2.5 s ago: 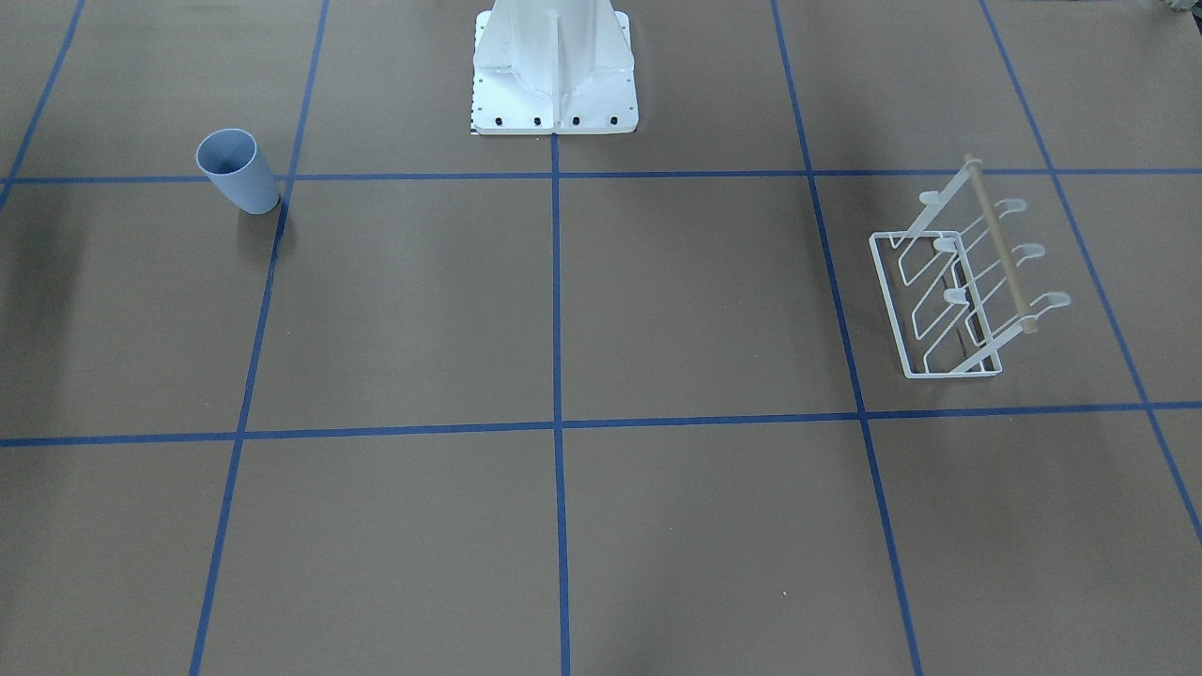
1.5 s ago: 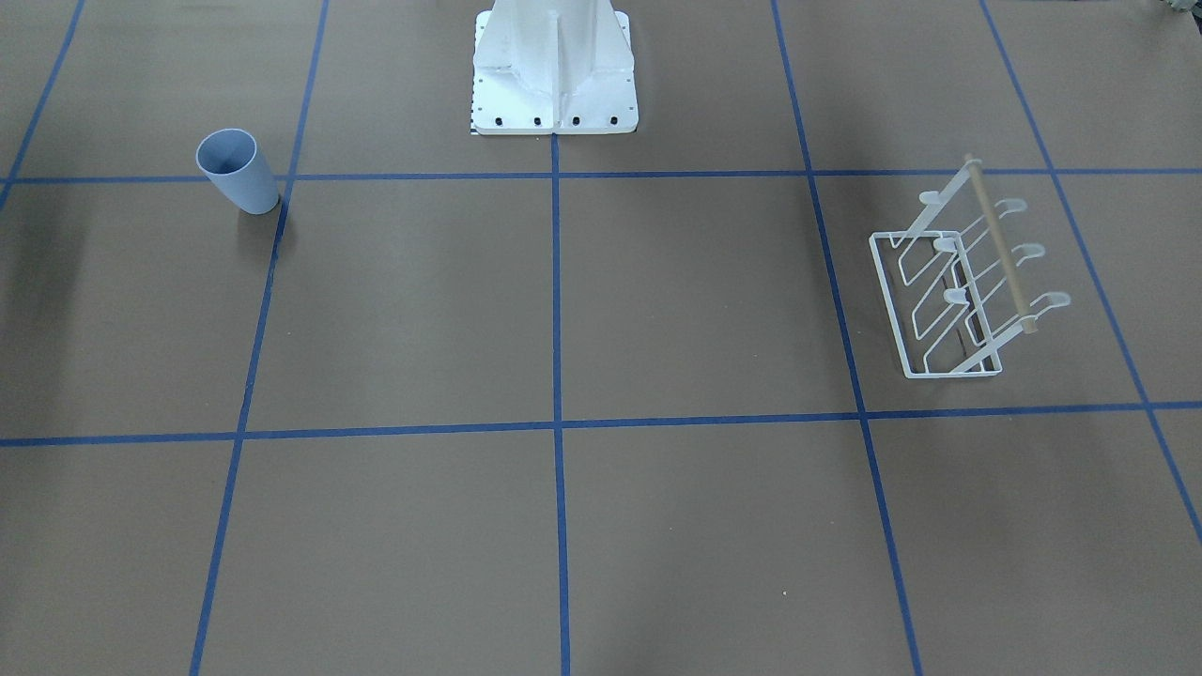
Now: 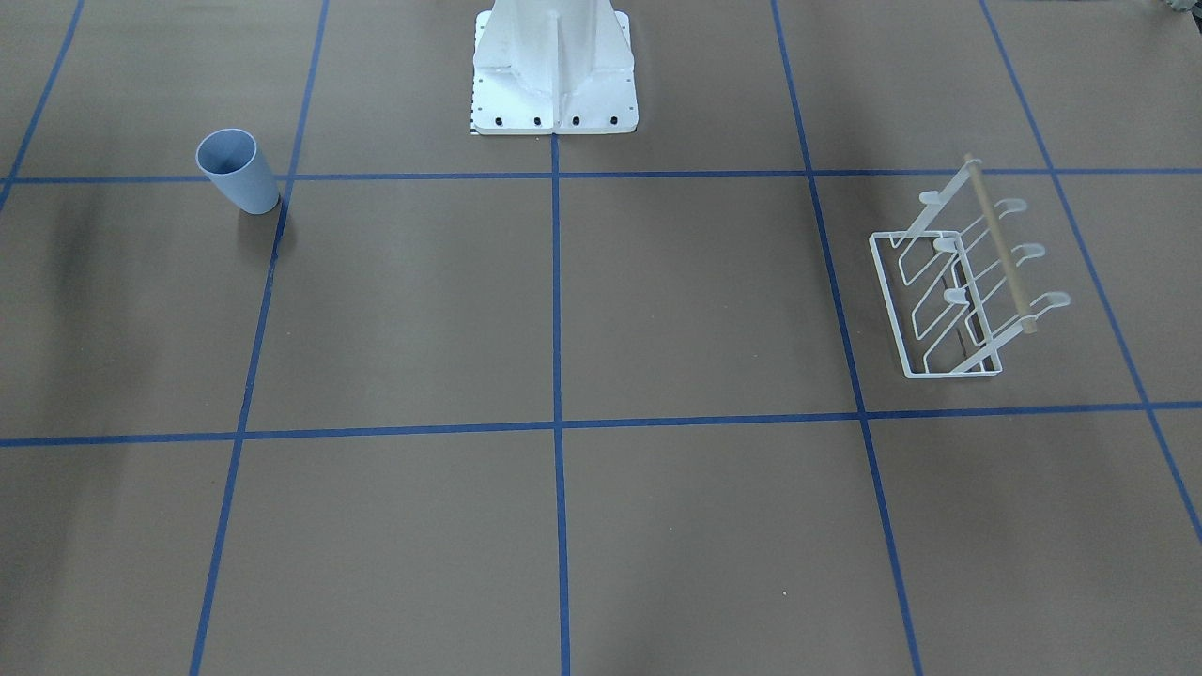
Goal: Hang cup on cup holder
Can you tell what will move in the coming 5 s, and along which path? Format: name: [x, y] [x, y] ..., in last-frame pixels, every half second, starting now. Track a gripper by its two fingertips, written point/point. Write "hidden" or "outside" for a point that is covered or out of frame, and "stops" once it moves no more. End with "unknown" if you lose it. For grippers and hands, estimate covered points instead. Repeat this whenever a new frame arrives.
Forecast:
light blue cup: [238, 171] [238, 171] [238, 171] [238, 171] [238, 171] [238, 170] [238, 164] [238, 157] [265, 151] [346, 147] [428, 143]
robot's left gripper: outside outside outside outside outside outside outside outside outside [1200, 290]/[1141, 273] [1145, 298]/[1092, 275]
robot's right gripper: outside [91, 207]/[19, 220] [181, 183]/[117, 198] [207, 159]/[147, 179] [225, 148]/[167, 171] [223, 157]/[174, 176] [210, 167]/[195, 173] [195, 149]/[192, 150] [223, 170]/[220, 172] [329, 200]/[327, 202] [405, 165]/[403, 167]

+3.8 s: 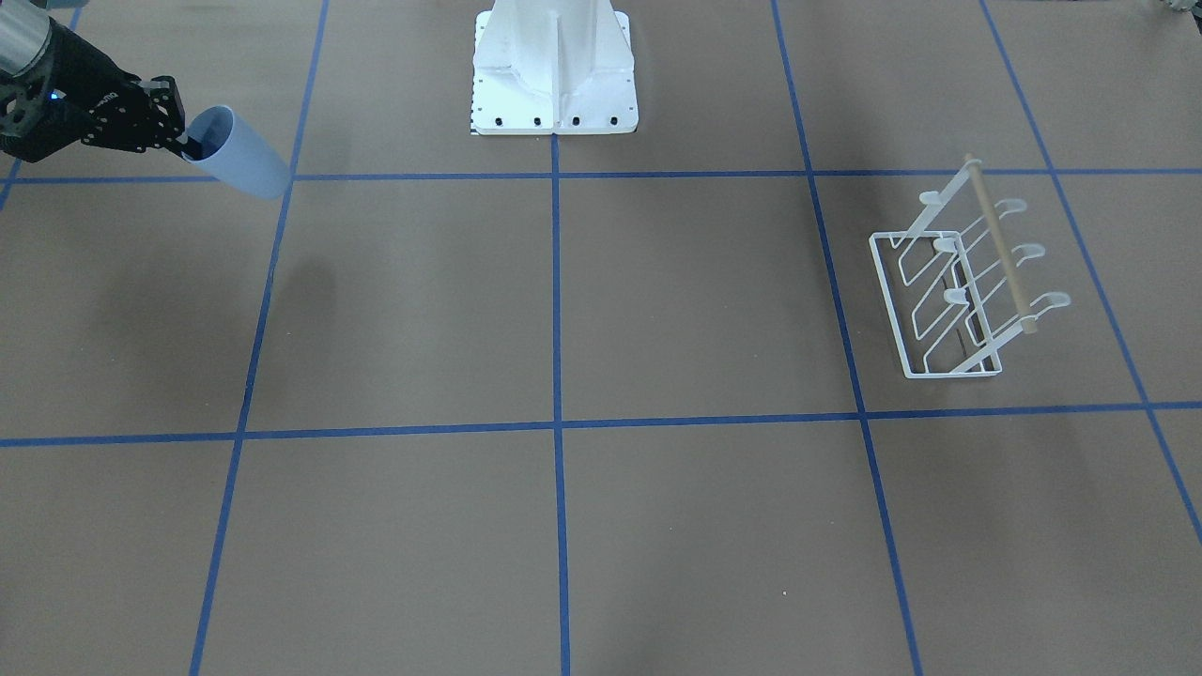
light blue cup: [238, 152] [320, 148] [402, 145] [483, 141] [525, 117] [563, 86] [599, 52] [629, 21] [632, 13] [634, 5] [637, 3]
robot's left gripper: outside outside/[1168, 261] [1164, 300]/[1107, 278] [1096, 302]/[1042, 269] [949, 290]/[905, 244] [817, 229]/[792, 186] [757, 187]/[734, 138] [735, 129]/[730, 71] [708, 83]/[724, 28] [699, 59]/outside [685, 41]/outside
robot's right gripper: [200, 154]/[197, 156] [297, 198]/[295, 200] [382, 178]/[379, 180] [445, 153]/[443, 155] [487, 136]/[486, 138] [535, 86]/[533, 88] [569, 50]/[568, 52] [591, 26]/[590, 28] outside stops

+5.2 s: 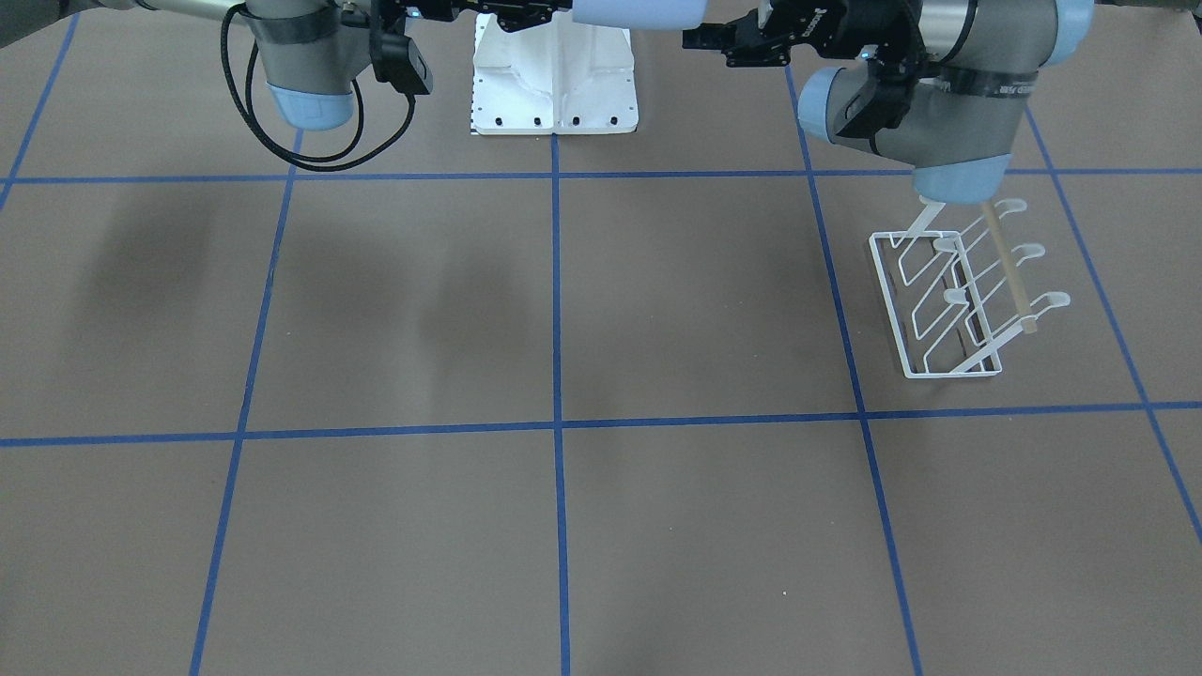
light blue cup: [639, 4] [644, 3] [652, 3] [679, 13] [705, 24] [803, 70] [946, 139] [1012, 191] [1044, 235] [1061, 270] [1027, 268]
robot's left gripper: [681, 36]/outside [674, 18]/outside [673, 13]/outside [672, 4]/outside [688, 13]/outside [828, 109]/[837, 56] [983, 153]/[973, 102] [1059, 199]/[1042, 170] [1088, 234]/[1065, 225] [1102, 236]/[1055, 236] [1046, 217]/[994, 226]
robot's right gripper: outside/[607, 1] [611, 6]/[611, 8] outside outside/[617, 7] outside/[584, 37] [511, 82]/[501, 137] [382, 217]/[351, 264] [245, 296]/[189, 334] [150, 337]/[75, 370] [87, 362]/outside [76, 359]/outside

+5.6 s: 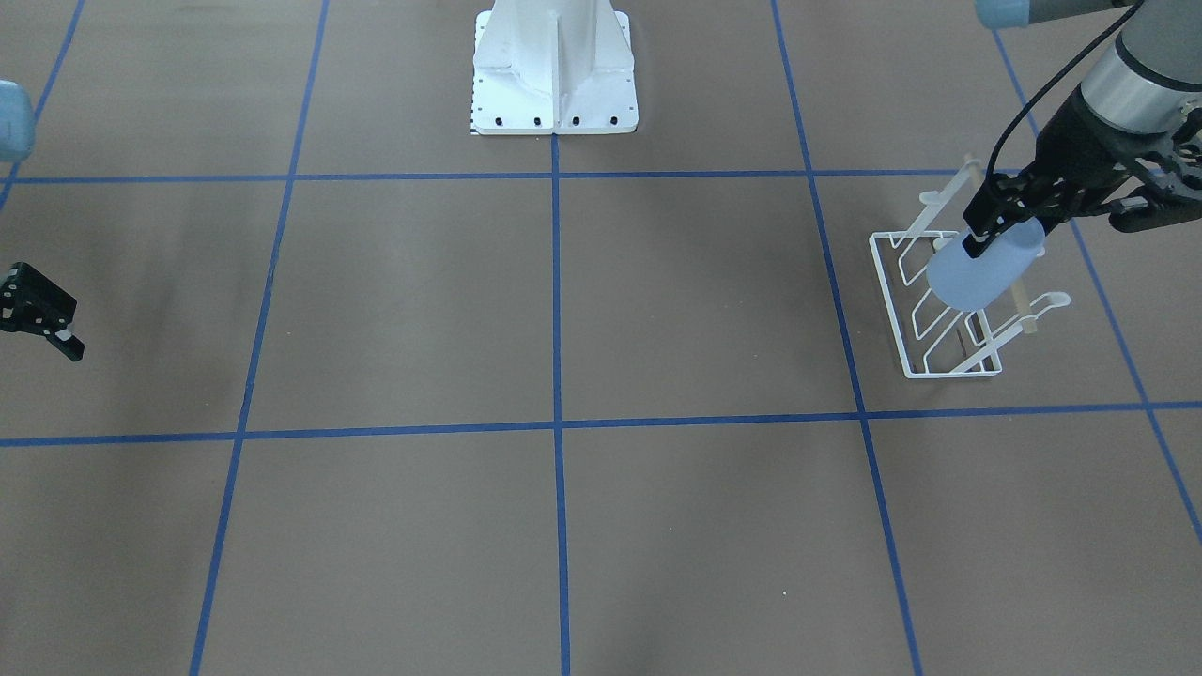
light blue cup: [984, 265] [988, 282] [982, 293] [975, 300] [969, 304] [963, 307] [939, 315] [929, 316] stops
robot's left gripper: [1029, 239]/[975, 249] [1034, 256]/[978, 266] [1031, 267]/[975, 277] [1018, 277]/[964, 288] [1007, 285]/[954, 296] [1006, 287]/[953, 299] [1013, 279]/[942, 292] [1092, 267]/[1011, 269] outside/[1180, 270] outside outside
robot's right gripper: [77, 356]/outside [77, 357]/outside [78, 358]/outside [79, 357]/outside [79, 356]/outside [80, 355]/outside [79, 342]/outside [6, 328]/outside outside outside outside

